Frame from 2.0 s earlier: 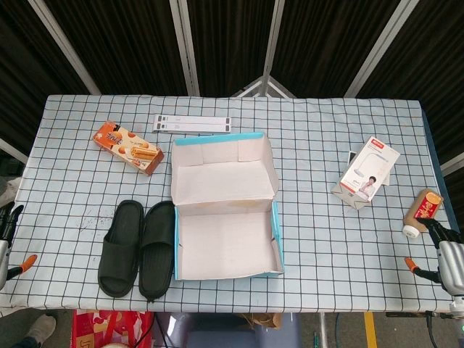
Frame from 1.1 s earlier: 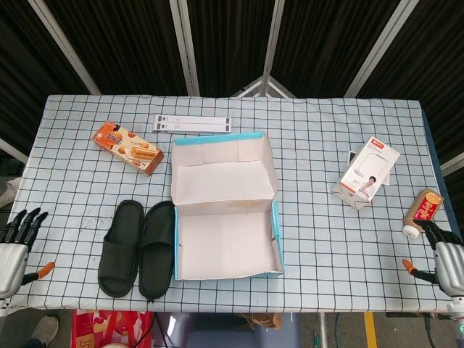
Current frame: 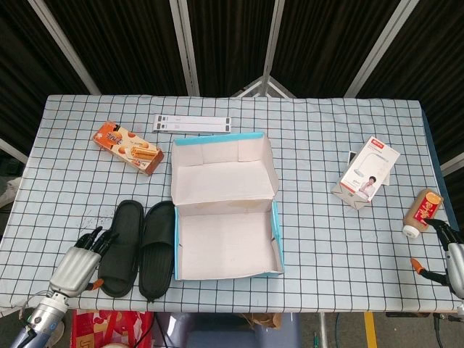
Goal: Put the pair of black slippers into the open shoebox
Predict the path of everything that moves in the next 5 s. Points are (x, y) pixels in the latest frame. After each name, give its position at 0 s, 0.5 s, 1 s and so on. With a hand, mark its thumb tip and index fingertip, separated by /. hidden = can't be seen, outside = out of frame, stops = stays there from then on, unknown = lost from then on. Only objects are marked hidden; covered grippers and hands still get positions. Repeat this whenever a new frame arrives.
black slipper: (120, 249) (120, 249) (120, 249) (120, 248) (106, 236) (125, 216) (207, 212) (243, 226) (227, 221) (218, 215) (226, 213)
left robot hand: (102, 281)/(118, 234) (108, 279)/(124, 236) (112, 278)/(125, 241) (109, 276)/(122, 244) (95, 269)/(104, 236) (103, 245)/(124, 222) (168, 221)/(213, 219) (208, 225)/(254, 232) (192, 223)/(236, 224) (184, 216)/(227, 217) (192, 214)/(235, 214)

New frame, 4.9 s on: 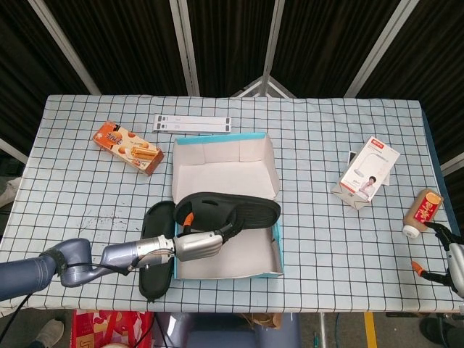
black slipper: (225, 213) (226, 213) (227, 215) (221, 215) (217, 216) (215, 214) (217, 212) (227, 211) (229, 210) stops
open blue shoebox: (227, 207) (227, 207) (228, 207) (222, 206) (220, 205) (216, 204) (216, 203) (226, 204) (228, 204) stops
left robot hand: (191, 214)/(235, 214) (193, 215)/(235, 215) (194, 219)/(235, 219) (189, 221)/(228, 218) (187, 223)/(225, 219) (184, 224)/(223, 217) (185, 225)/(225, 220) (196, 225)/(239, 222) (196, 222)/(244, 219) (198, 220)/(242, 215) (197, 217)/(240, 213)

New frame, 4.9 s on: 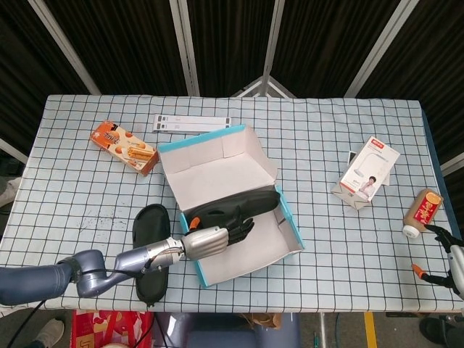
black slipper: (231, 210) (230, 208) (237, 203) (231, 207) stops
left robot hand: (198, 218)/(241, 214) (195, 214)/(239, 212) (203, 207)/(245, 200) (196, 216)/(234, 202) (196, 220)/(232, 204) (193, 223)/(227, 201) (175, 243)/(203, 207) (143, 267)/(150, 223) (143, 253)/(145, 209) (146, 250)/(148, 208) (143, 248)/(156, 210)
right robot hand: (413, 265)/(425, 226) (412, 265)/(423, 226) (412, 265)/(423, 226) (410, 265)/(421, 227) (409, 266)/(420, 227) (409, 266)/(420, 228) (408, 266)/(419, 228) (407, 268)/(416, 228) stops

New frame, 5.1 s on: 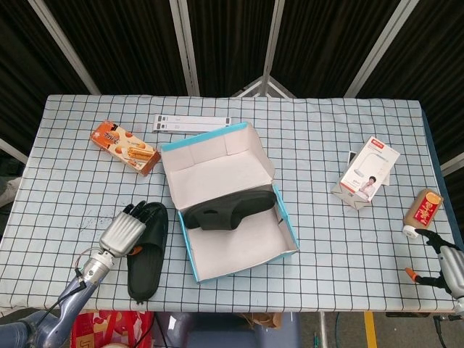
black slipper: (147, 251) (143, 248) (129, 243) (125, 236) (164, 224) (211, 225) (238, 233) (244, 235) (246, 237) stops
left robot hand: (142, 248)/(157, 210) (139, 244)/(157, 211) (133, 237)/(150, 207) (130, 232)/(149, 205) (167, 226)/(191, 209) (209, 228)/(241, 220) (233, 233)/(271, 230) (241, 236)/(278, 233) (242, 237)/(279, 234) (240, 240)/(278, 236) (236, 239)/(280, 239)

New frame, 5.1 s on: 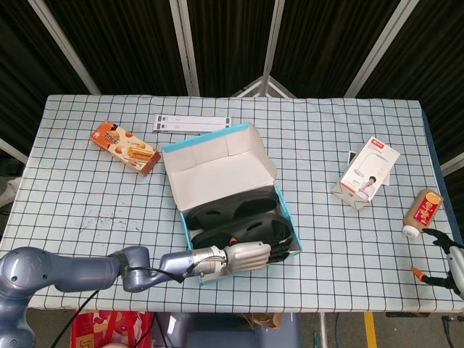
black slipper: (231, 210) (231, 210) (231, 210) (231, 210) (232, 210) (236, 213) (235, 214) (231, 220) stops
left robot hand: (234, 238)/(281, 239) (233, 240)/(281, 246) (223, 249)/(267, 243) (210, 245)/(244, 212) (232, 242)/(253, 197) (245, 249)/(274, 204) (243, 252)/(263, 210) (242, 255)/(261, 218) (243, 256)/(264, 218) (241, 264)/(265, 219) (148, 253)/(170, 207)
right robot hand: (413, 268)/(423, 231) (411, 268)/(421, 231) (409, 268)/(419, 231) (409, 269)/(418, 232) (409, 269)/(418, 232) (408, 270)/(417, 233) (410, 269)/(418, 233) (408, 270)/(417, 233) (407, 270)/(416, 233) (407, 270)/(416, 233) (405, 268)/(413, 230)

